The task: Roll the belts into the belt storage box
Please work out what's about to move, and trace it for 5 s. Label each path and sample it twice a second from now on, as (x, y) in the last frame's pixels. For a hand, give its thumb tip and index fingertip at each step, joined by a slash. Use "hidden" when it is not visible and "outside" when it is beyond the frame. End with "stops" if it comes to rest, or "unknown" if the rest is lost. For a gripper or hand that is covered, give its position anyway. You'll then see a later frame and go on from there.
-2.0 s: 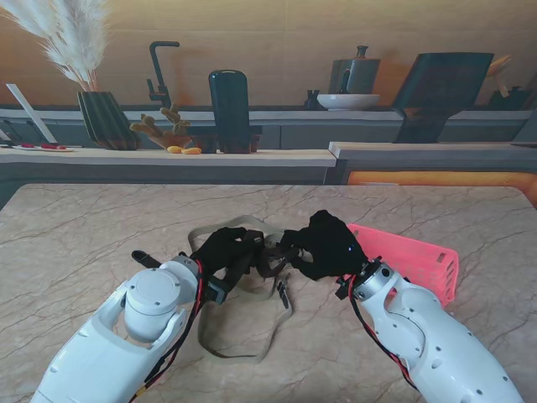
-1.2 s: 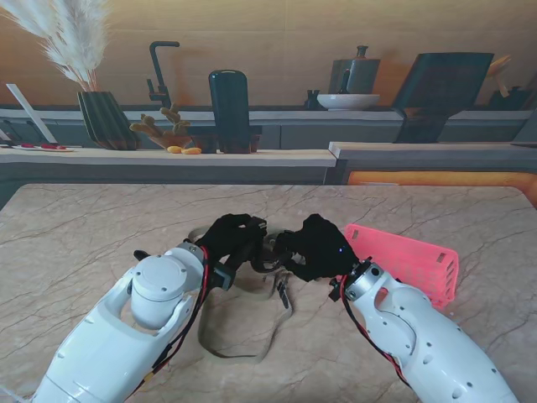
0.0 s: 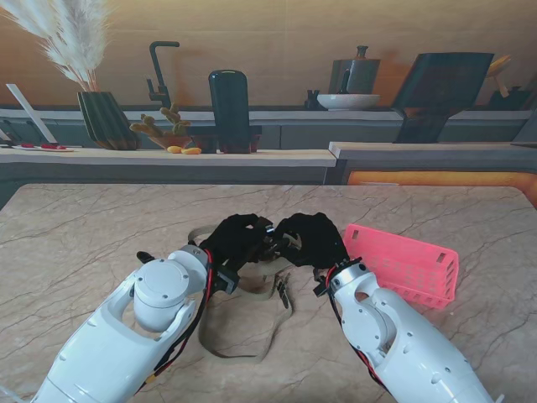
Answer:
left black-gloved robot hand: (270, 230)/(268, 222) (271, 220)/(267, 217) (268, 211)/(266, 215) (266, 208)/(268, 214) (263, 206)/(269, 215) (261, 204)/(267, 213) (260, 201)/(267, 212) (261, 208)/(266, 215) (263, 217)/(261, 212) (268, 227)/(265, 217) (272, 237)/(269, 222)
right black-gloved robot hand: (277, 249)/(274, 233) (274, 253)/(272, 233) (270, 253)/(269, 232) (267, 255)/(266, 234) (264, 254)/(263, 236) (262, 252)/(262, 235) (262, 249)/(262, 233) (263, 246)/(265, 230) (265, 248)/(265, 232) (271, 251)/(270, 232) (277, 253)/(274, 232)

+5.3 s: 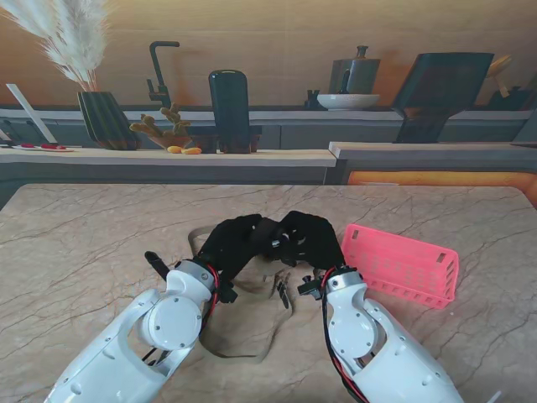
left black-gloved robot hand: (275, 243)/(272, 225) (274, 247)/(272, 223) (275, 246)/(269, 221) (276, 240)/(264, 217) (276, 242)/(262, 213) (276, 244)/(261, 208) (276, 244)/(261, 201) (273, 239)/(259, 190) (265, 222)/(261, 184) (277, 228)/(279, 189) (274, 233)/(280, 193)
right black-gloved robot hand: (281, 255)/(277, 232) (280, 252)/(278, 227) (279, 248)/(279, 224) (278, 246)/(278, 222) (278, 245)/(278, 221) (277, 244)/(278, 220) (277, 243)/(278, 220) (277, 241)/(278, 220) (275, 238)/(277, 218) (276, 236)/(276, 217) (278, 234)/(278, 216)

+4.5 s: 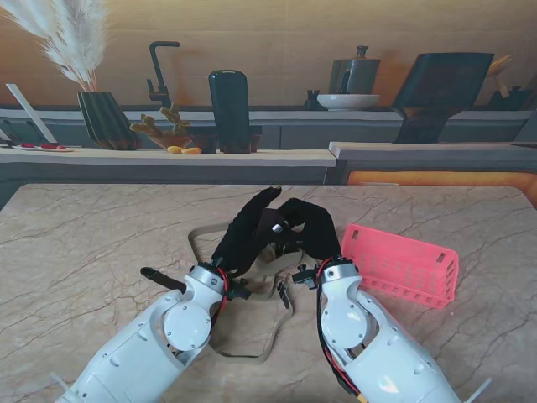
left black-gloved robot hand: (278, 228)/(280, 189) (274, 233)/(280, 193) (275, 246)/(280, 201) (281, 255)/(282, 207) (275, 256)/(279, 204) (272, 252)/(275, 206) (273, 247)/(273, 210) (275, 242)/(275, 214) (278, 243)/(279, 220) stops

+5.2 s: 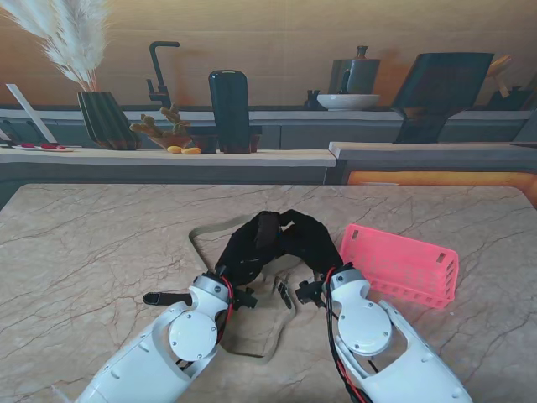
dark brown belt: (245, 259) (246, 260) (247, 262) (244, 260) (246, 261) (249, 263) (249, 264) (252, 260) (260, 249) (266, 242) (268, 241)
left black-gloved robot hand: (279, 246)/(279, 220) (279, 250)/(280, 223) (279, 254)/(281, 227) (279, 246)/(278, 225) (281, 247)/(281, 228) (283, 251)/(284, 231) (282, 254)/(283, 234) (282, 255)/(282, 232) (281, 254)/(277, 226) (271, 255)/(270, 229) (261, 256)/(263, 235)
right black-gloved robot hand: (278, 235)/(276, 219) (279, 238)/(278, 221) (281, 240)/(278, 222) (284, 256)/(280, 228) (281, 259)/(279, 223) (277, 259)/(276, 218) (275, 252)/(274, 226) (275, 244)/(277, 222) (285, 226)/(288, 204) (295, 215)/(298, 191) (298, 214)/(302, 190)

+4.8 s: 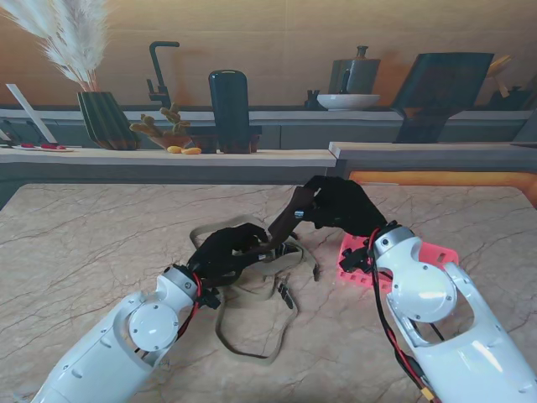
dark brown belt: (268, 241) (268, 241) (268, 241) (266, 242) (263, 244) (262, 244) (261, 243) (259, 244) (260, 251) stops
left black-gloved robot hand: (263, 257)/(266, 235) (256, 255)/(256, 234) (254, 254)/(252, 237) (255, 250)/(255, 237) (256, 244)/(262, 229) (256, 242)/(263, 217) (257, 241)/(263, 203) (258, 242)/(265, 197) (263, 248)/(272, 213) (268, 249)/(275, 219) (272, 245)/(272, 218)
right black-gloved robot hand: (298, 214)/(301, 191) (299, 214)/(302, 190) (299, 214)/(302, 190) (296, 217)/(300, 193) (289, 221)/(296, 198) (285, 219)/(293, 201) (282, 213)/(291, 204) (278, 213)/(286, 210) (277, 213)/(277, 219) (278, 217)/(275, 222) (284, 226)/(281, 220)

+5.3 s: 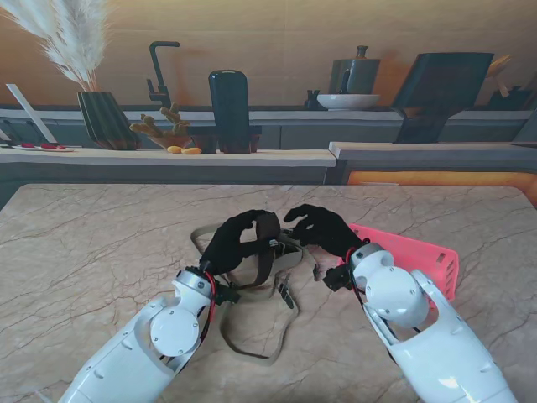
dark brown belt: (260, 253) (262, 257) (263, 259) (266, 256) (271, 247) (278, 238) (277, 236) (276, 235) (276, 233) (280, 229) (283, 225)
left black-gloved robot hand: (274, 243)/(270, 217) (278, 252)/(272, 224) (279, 257)/(274, 228) (277, 254)/(276, 225) (275, 250)/(276, 219) (278, 255)/(279, 215) (283, 253)/(280, 219) (288, 251)/(281, 224) (290, 250)/(281, 225) (285, 252)/(280, 221) (281, 253)/(278, 217)
right black-gloved robot hand: (287, 233)/(284, 219) (283, 250)/(273, 219) (278, 252)/(265, 223) (280, 245)/(269, 220) (286, 231)/(279, 211) (294, 217)/(290, 198) (291, 216)/(287, 197) (287, 215)/(283, 196) (286, 214)/(283, 194) (289, 213)/(289, 189) (291, 211)/(296, 184)

